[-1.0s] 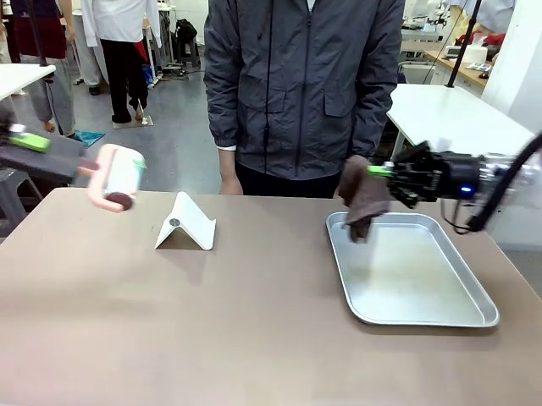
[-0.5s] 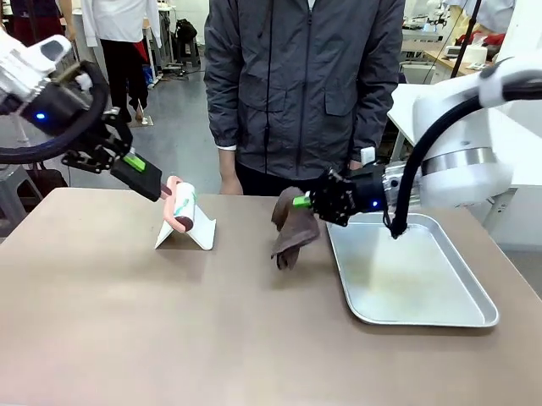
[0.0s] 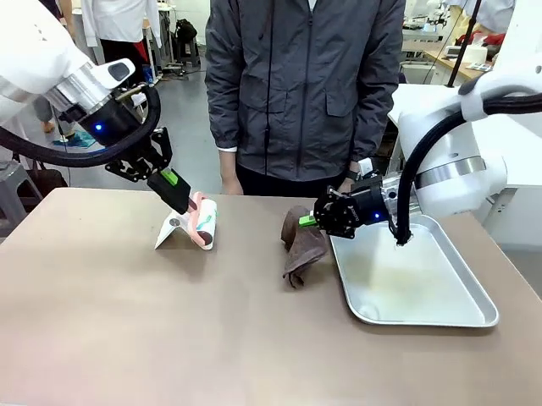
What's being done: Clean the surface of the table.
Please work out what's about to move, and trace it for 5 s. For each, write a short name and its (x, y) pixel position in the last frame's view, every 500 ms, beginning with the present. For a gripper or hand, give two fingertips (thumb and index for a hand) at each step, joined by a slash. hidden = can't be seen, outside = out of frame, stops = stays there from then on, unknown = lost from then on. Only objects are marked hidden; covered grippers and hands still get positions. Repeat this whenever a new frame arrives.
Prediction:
brown cloth: (302, 245) (300, 248) (297, 251) (295, 256) (294, 260) stops
hand on the left: (241, 204)/(234, 215) (243, 205)/(235, 216) (244, 206)/(236, 217) (243, 205)/(236, 216) (243, 205)/(235, 216) (241, 206)/(233, 217) (239, 206)/(231, 217) (236, 207)/(229, 218) (232, 207)/(225, 218) stops
robot's left gripper: (174, 184)/(166, 188) (175, 184)/(167, 188) (181, 181)/(173, 186) (188, 187)/(180, 191) (185, 191)/(177, 195) (185, 194)/(178, 198) (193, 184)/(162, 199) (187, 178)/(158, 193) (174, 156)/(143, 177) (100, 140)/(87, 177) (10, 165)/(34, 207)
robot's right gripper: (301, 226)/(300, 224) (300, 227)/(299, 225) (296, 233)/(294, 231) (298, 244)/(296, 242) (297, 244)/(296, 242) (297, 243)/(295, 241) (307, 253)/(290, 234) (309, 254)/(288, 230) (320, 239)/(301, 210) (370, 230)/(372, 191) (419, 224)/(436, 184)

